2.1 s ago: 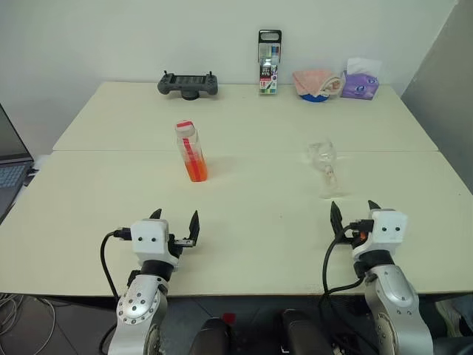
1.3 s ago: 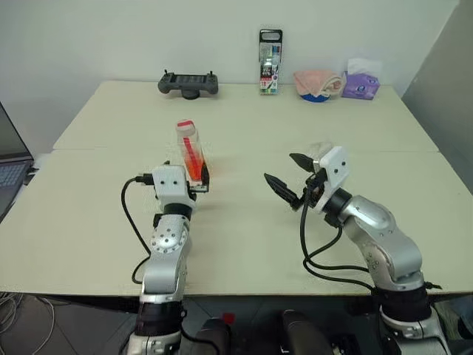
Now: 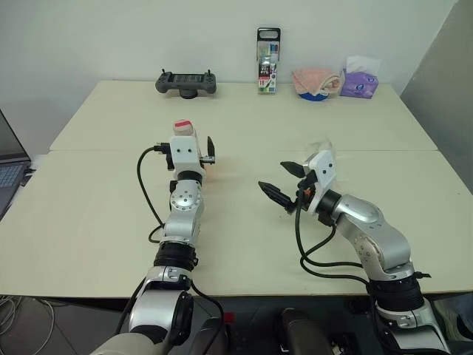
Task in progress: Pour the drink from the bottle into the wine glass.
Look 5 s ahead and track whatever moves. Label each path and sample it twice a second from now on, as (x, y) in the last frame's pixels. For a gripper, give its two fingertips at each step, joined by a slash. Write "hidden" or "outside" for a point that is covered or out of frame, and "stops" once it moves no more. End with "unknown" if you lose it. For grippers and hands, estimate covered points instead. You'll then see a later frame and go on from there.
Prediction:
clear bottle with orange drink: (191, 152) (200, 154) (235, 174) (268, 202) (267, 201) (268, 205) (281, 221) (282, 228) (278, 212) (274, 195) (272, 195)
bottle cap with red stripe: (185, 127) (194, 129) (233, 149) (270, 177) (269, 176) (272, 180) (287, 198) (291, 207) (285, 190) (279, 173) (277, 174)
left gripper: (175, 137)/(209, 136) (188, 138)/(208, 138) (231, 155)/(251, 162) (271, 180)/(288, 197) (270, 181)/(285, 199) (272, 184)/(288, 203) (290, 198)/(303, 223) (290, 207)/(299, 236) (283, 191)/(296, 215) (275, 175)/(292, 194) (272, 174)/(289, 193)
right gripper: (258, 182)/(280, 163) (261, 179)/(283, 160) (268, 176)/(289, 151) (251, 187)/(270, 162) (254, 179)/(269, 162) (259, 185)/(271, 168) (280, 210)/(279, 185) (294, 235)/(277, 196) (278, 201)/(285, 172) (262, 166)/(292, 147) (260, 175)/(285, 158)

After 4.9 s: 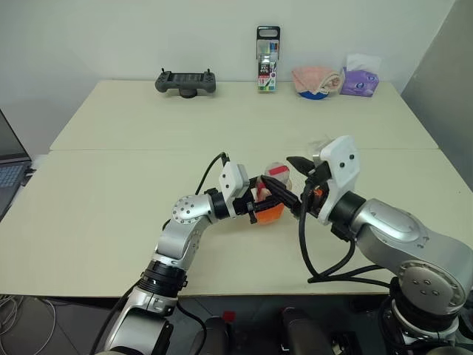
clear bottle with orange drink: (272, 195) (271, 194) (279, 223) (277, 209) (278, 195) (277, 192) (278, 190) (278, 205) (276, 207) (275, 204) (276, 199)
bottle cap with red stripe: (277, 174) (276, 172) (288, 201) (285, 187) (283, 173) (281, 169) (283, 168) (285, 180) (282, 181) (282, 179) (282, 175)
left gripper: (273, 175)/(290, 194) (271, 173)/(288, 192) (291, 201)/(302, 226) (284, 188)/(297, 211) (280, 175)/(296, 195) (279, 171)/(297, 191) (279, 170)/(296, 190) (285, 184)/(300, 206) (284, 184)/(298, 207) (282, 181)/(297, 203) (280, 177)/(296, 198)
right gripper: (260, 175)/(286, 158) (262, 174)/(279, 161) (282, 213)/(281, 189) (278, 200)/(280, 171) (267, 183)/(286, 153) (260, 174)/(286, 153) (262, 169)/(279, 154) (272, 192)/(270, 172) (274, 193)/(269, 164) (274, 188)/(277, 158) (268, 183)/(284, 156)

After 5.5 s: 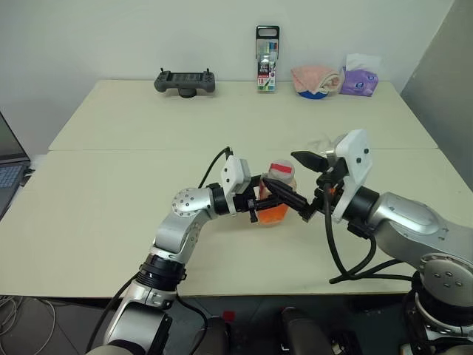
clear bottle with orange drink: (276, 195) (276, 194) (275, 196) (274, 197) (273, 194) (273, 189) (272, 198) (272, 191) (267, 182) (221, 148) (176, 150)
bottle cap with red stripe: (282, 171) (282, 171) (280, 174) (280, 175) (279, 172) (280, 161) (302, 169) (384, 220) (375, 216) (369, 213) (374, 215)
left gripper: (279, 173)/(295, 193) (279, 173)/(295, 193) (276, 176)/(293, 196) (276, 176)/(292, 196) (275, 174)/(291, 194) (274, 169)/(291, 190) (275, 176)/(292, 196) (274, 170)/(292, 189) (267, 160)/(286, 178) (214, 131)/(235, 137) (166, 133)/(186, 134)
right gripper: (262, 178)/(290, 153) (255, 173)/(284, 149) (259, 172)/(288, 153) (262, 180)/(289, 161) (262, 173)/(281, 159) (263, 166)/(280, 149) (288, 173)/(306, 156) (373, 214)/(393, 212) (356, 210)/(389, 207) (282, 165)/(311, 140) (230, 182)/(254, 158)

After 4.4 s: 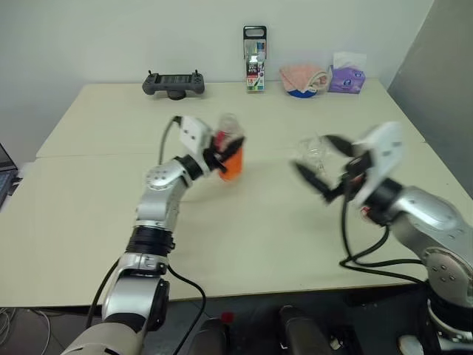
clear bottle with orange drink: (230, 148) (185, 150) (160, 152) stops
clear wine glass: (325, 167) (325, 167) (325, 167) (325, 167) (325, 167) (325, 167) (321, 163) (321, 137) (284, 140) (246, 143) (247, 151)
left gripper: (224, 131)/(245, 138) (175, 132)/(196, 135) (148, 134)/(175, 137) (141, 141)/(173, 144) (157, 182)/(186, 190) (234, 186)/(255, 208) (231, 187)/(255, 207) (231, 183)/(253, 204) (214, 184)/(237, 202) (197, 185)/(221, 201) (195, 185)/(218, 201)
right gripper: (292, 162)/(323, 136) (240, 179)/(265, 155) (225, 187)/(247, 163) (237, 185)/(259, 162) (294, 151)/(321, 138) (319, 149)/(344, 144) (318, 164)/(336, 160) (313, 145)/(327, 143) (280, 151)/(290, 150) (247, 158)/(254, 156) (246, 166)/(254, 163)

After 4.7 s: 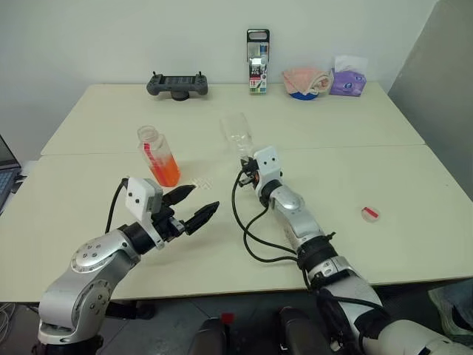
clear bottle with orange drink: (162, 155) (162, 155) (162, 155) (162, 155) (162, 155) (162, 155) (162, 155) (171, 142) (204, 121) (237, 116) (246, 115)
bottle cap with red stripe: (375, 215) (375, 215) (375, 215) (375, 215) (375, 216) (378, 220) (378, 220) (380, 221) (384, 223) hidden hidden
clear wine glass: (239, 144) (253, 156) (266, 167) (270, 170) (273, 167) (276, 166) (276, 166) (278, 166) (279, 165) (275, 165) (275, 165)
left gripper: (196, 186)/(220, 202) (194, 184)/(217, 200) (192, 183)/(215, 198) (178, 183)/(204, 195) (150, 172)/(180, 180) (138, 156)/(171, 161) (143, 142)/(175, 146) (163, 123)/(191, 127) (208, 102)/(224, 113) (253, 97)/(258, 118) (269, 99)/(265, 121)
right gripper: (241, 160)/(248, 158) (250, 170)/(259, 167) (259, 179)/(270, 177) (262, 202)/(281, 191) (280, 196)/(300, 174) (307, 141)/(327, 107) (302, 145)/(321, 112) (308, 160)/(330, 132) (314, 189)/(342, 167) (303, 205)/(333, 182) (298, 209)/(327, 186)

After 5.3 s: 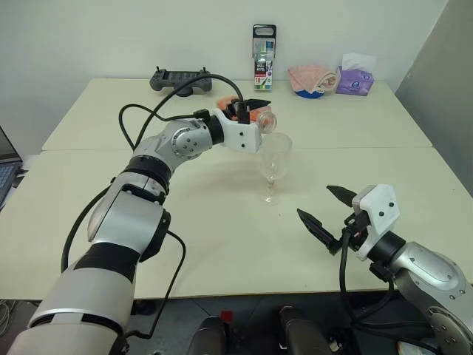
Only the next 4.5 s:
clear bottle with orange drink: (246, 114) (246, 110) (246, 107) (243, 104) (236, 100) (229, 95) (177, 133) (162, 154) stops
left gripper: (271, 102)/(265, 123) (272, 99)/(265, 120) (274, 96)/(265, 117) (269, 92)/(262, 113) (255, 83)/(257, 104) (241, 75)/(251, 95) (170, 112)/(190, 115) (146, 132)/(173, 134) (144, 143)/(175, 148) (134, 146)/(166, 155)
right gripper: (297, 209)/(326, 186) (295, 205)/(324, 181) (292, 201)/(322, 177) (289, 192)/(320, 167) (286, 179)/(318, 151) (283, 166)/(316, 136) (258, 170)/(283, 137) (247, 180)/(267, 144) (255, 179)/(274, 144) (268, 175)/(286, 140)

